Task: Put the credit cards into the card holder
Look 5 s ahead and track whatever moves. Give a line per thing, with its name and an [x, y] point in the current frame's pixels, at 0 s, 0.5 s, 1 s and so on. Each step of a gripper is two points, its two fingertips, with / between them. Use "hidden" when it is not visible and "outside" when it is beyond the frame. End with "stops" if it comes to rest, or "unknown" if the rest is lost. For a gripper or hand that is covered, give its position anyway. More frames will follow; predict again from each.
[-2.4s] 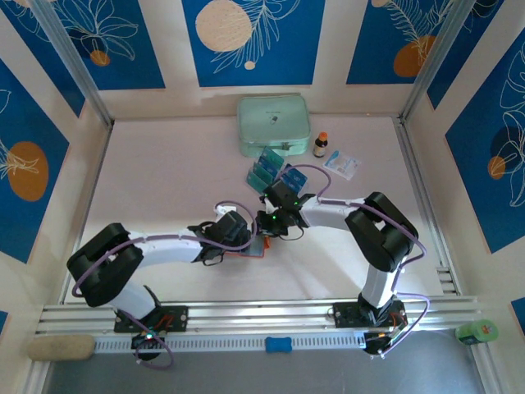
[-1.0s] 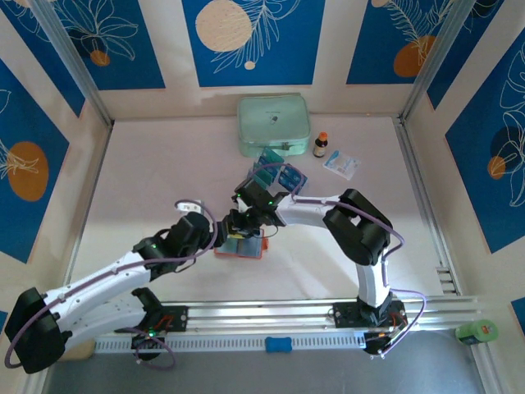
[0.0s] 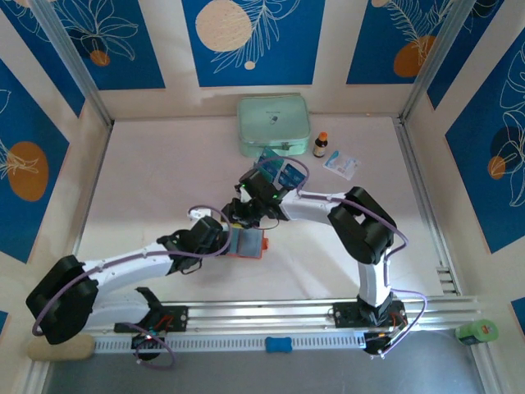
red card holder: [240, 243] [240, 243] [242, 242] [250, 241] stops
robot's right gripper: [223, 220]/[231, 222] [258, 228]/[267, 229] [273, 239]/[274, 239] [281, 238]/[284, 238] [281, 209]/[289, 210] [267, 177]/[275, 177] [274, 174]/[282, 172] [290, 174]/[297, 172] [289, 176]/[296, 174] stops

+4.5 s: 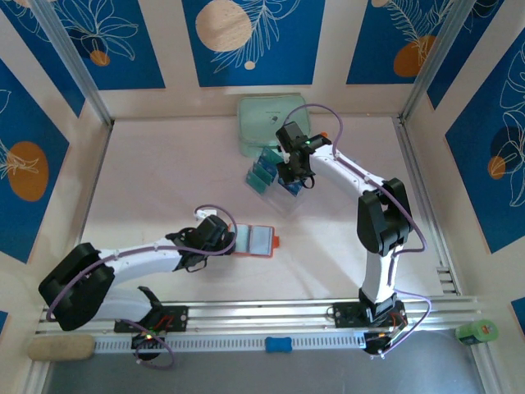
blue credit card: [289, 185] [289, 185] [289, 185] [286, 185] [281, 179] [276, 198] [269, 214] [262, 227] [255, 229] [250, 231] [248, 232]
robot's left gripper: [200, 239]/[228, 238] [200, 239]/[227, 238] [200, 239]/[227, 238] [200, 239]/[227, 238] [200, 237]/[227, 237] [210, 222]/[238, 225] [209, 228]/[237, 232] [201, 236]/[229, 240] [197, 240]/[225, 242] stops
robot's right gripper: [289, 179]/[293, 178] [289, 179]/[294, 177] [289, 180]/[294, 177] [289, 182]/[291, 180] [282, 175]/[283, 175] [282, 197]/[282, 197] [276, 221]/[276, 221] [267, 226]/[268, 226] [260, 228]/[260, 228] [253, 228]/[253, 228] [252, 228]/[252, 228]

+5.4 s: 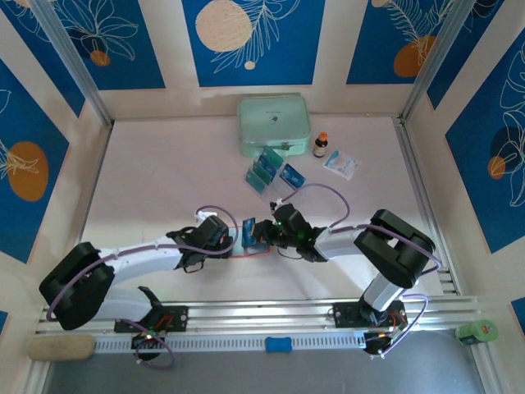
blue credit card: [249, 232] [249, 234] [248, 236] [248, 239] [247, 240] [248, 241] [249, 241] [250, 241] [246, 242] [242, 243] [240, 243]
robot's right gripper: [254, 230]/[255, 230] [253, 231]/[254, 231] [253, 233]/[253, 233] [252, 236]/[253, 236] [253, 239]/[254, 239] [251, 240]/[251, 240] [253, 234]/[261, 236] [254, 234]/[256, 234] [244, 239]/[244, 239] [248, 232]/[249, 232] [252, 242]/[252, 242]

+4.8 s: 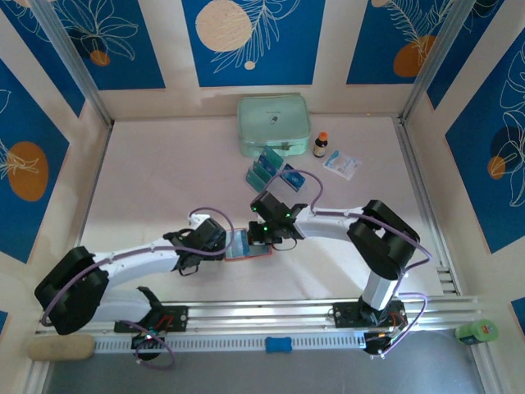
robot's left gripper: [187, 244]/[216, 245] [188, 245]/[217, 246] [187, 245]/[216, 246] [185, 242]/[215, 242] [184, 245]/[213, 245] [184, 245]/[214, 245] [185, 245]/[214, 245] [184, 240]/[214, 239] [186, 229]/[216, 228] [193, 229]/[223, 228] [200, 231]/[229, 231]
robot's right gripper: [252, 240]/[252, 240] [249, 242]/[249, 242] [246, 243]/[246, 243] [250, 233]/[250, 233] [245, 230]/[245, 230] [245, 234]/[246, 234] [242, 235]/[242, 235] [252, 223]/[257, 223] [266, 232]/[275, 231] [270, 233]/[276, 233] [285, 238]/[285, 238]

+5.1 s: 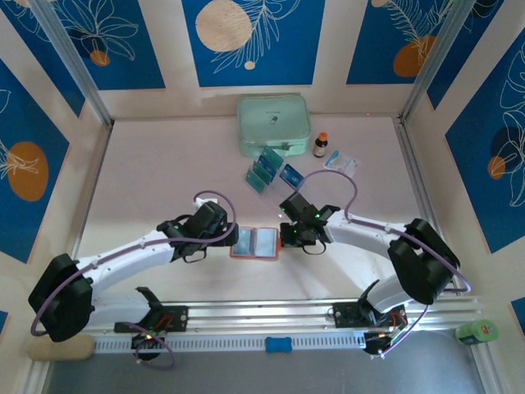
robot's left gripper: [201, 231]/[231, 230] [213, 224]/[242, 224] [220, 227]/[249, 228] [226, 232]/[254, 235] [228, 232]/[256, 234] [227, 232]/[255, 235] [227, 233]/[255, 236] stops
robot's right gripper: [287, 239]/[288, 239] [288, 228]/[295, 229] [271, 237]/[271, 237] [276, 232]/[276, 232] [277, 234]/[277, 234] [275, 231]/[276, 231] [276, 238]/[276, 238] [281, 240]/[282, 240] [276, 227]/[276, 227] [273, 229]/[273, 229] [268, 231]/[268, 231]

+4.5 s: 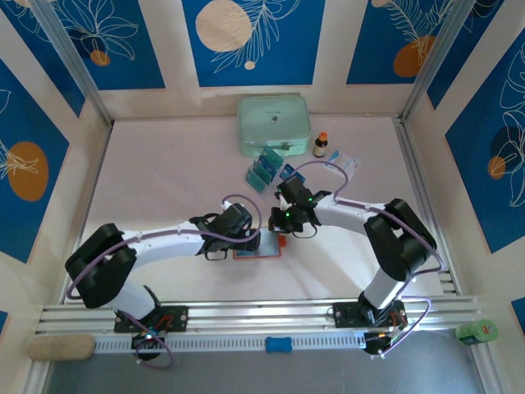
robot's left gripper: [226, 236]/[253, 239] [226, 236]/[254, 239] [228, 235]/[256, 238] [230, 237]/[254, 239] [230, 237]/[252, 240] [230, 237]/[252, 240] [227, 232]/[252, 234] [212, 230]/[239, 232] [201, 232]/[229, 233] [212, 231]/[240, 232] [225, 235]/[253, 238]
robot's right gripper: [273, 228]/[273, 228] [268, 231]/[269, 231] [265, 231]/[265, 231] [265, 230]/[266, 230] [266, 228]/[268, 228] [263, 231]/[267, 232] [258, 228]/[262, 229] [244, 227]/[249, 229] [232, 231]/[236, 232] [264, 225]/[268, 226] [273, 231]/[273, 231]

